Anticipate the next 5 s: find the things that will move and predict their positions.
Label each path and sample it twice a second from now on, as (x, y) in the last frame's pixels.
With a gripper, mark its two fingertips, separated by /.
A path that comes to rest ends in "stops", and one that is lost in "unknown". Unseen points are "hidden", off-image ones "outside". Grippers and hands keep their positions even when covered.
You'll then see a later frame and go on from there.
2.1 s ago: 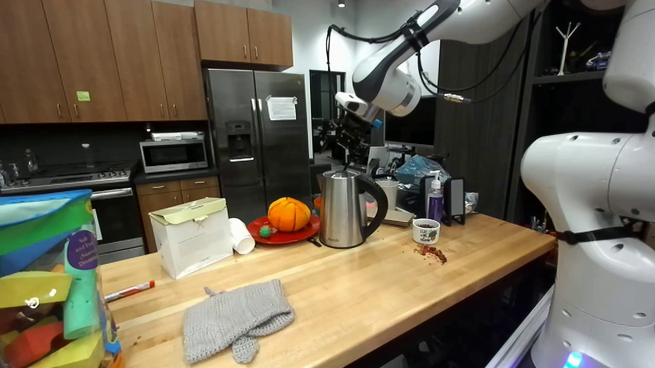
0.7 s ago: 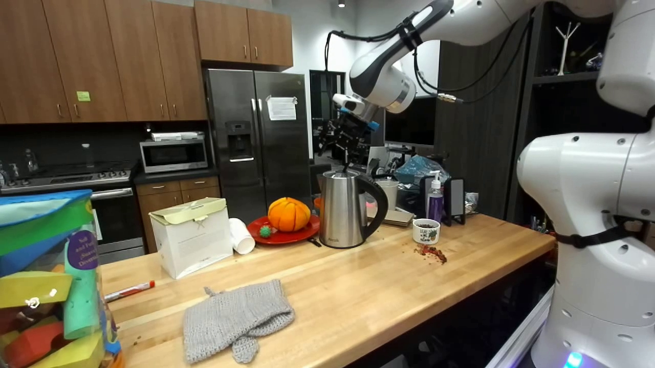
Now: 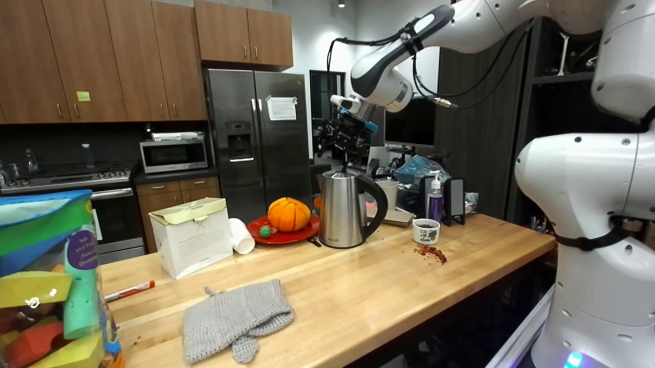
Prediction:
gripper: (319, 158)/(342, 172) (320, 154)/(342, 168) (320, 145)/(343, 160) (330, 137)/(355, 153) (349, 133)/(375, 150) (358, 134)/(381, 151) (356, 135)/(377, 155) (353, 141)/(373, 163) (346, 139)/(363, 162) (333, 125)/(348, 151) (321, 121)/(335, 147)

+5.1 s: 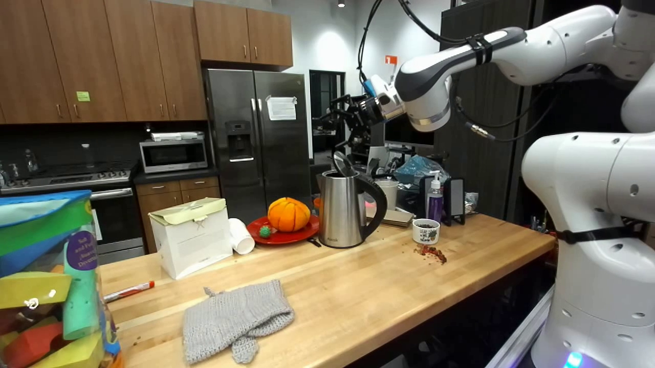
gripper: (320, 121)/(334, 147) (321, 120)/(334, 145) (323, 120)/(336, 145) (329, 124)/(343, 149) (329, 127)/(343, 151) (326, 126)/(340, 151) (321, 131)/(335, 155) (319, 136)/(333, 160) (316, 146)/(332, 167) (312, 149)/(329, 169) (309, 140)/(327, 161)

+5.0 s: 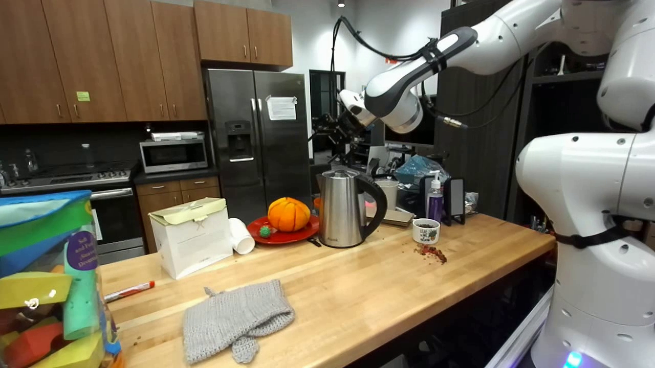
gripper: (309, 140)/(327, 161) (315, 121)/(337, 141) (354, 133)/(379, 142) (374, 146)/(402, 149) (374, 148)/(402, 151) (379, 155)/(406, 153) (369, 177)/(392, 172) (376, 171)/(397, 166) (380, 161)/(401, 158) stops

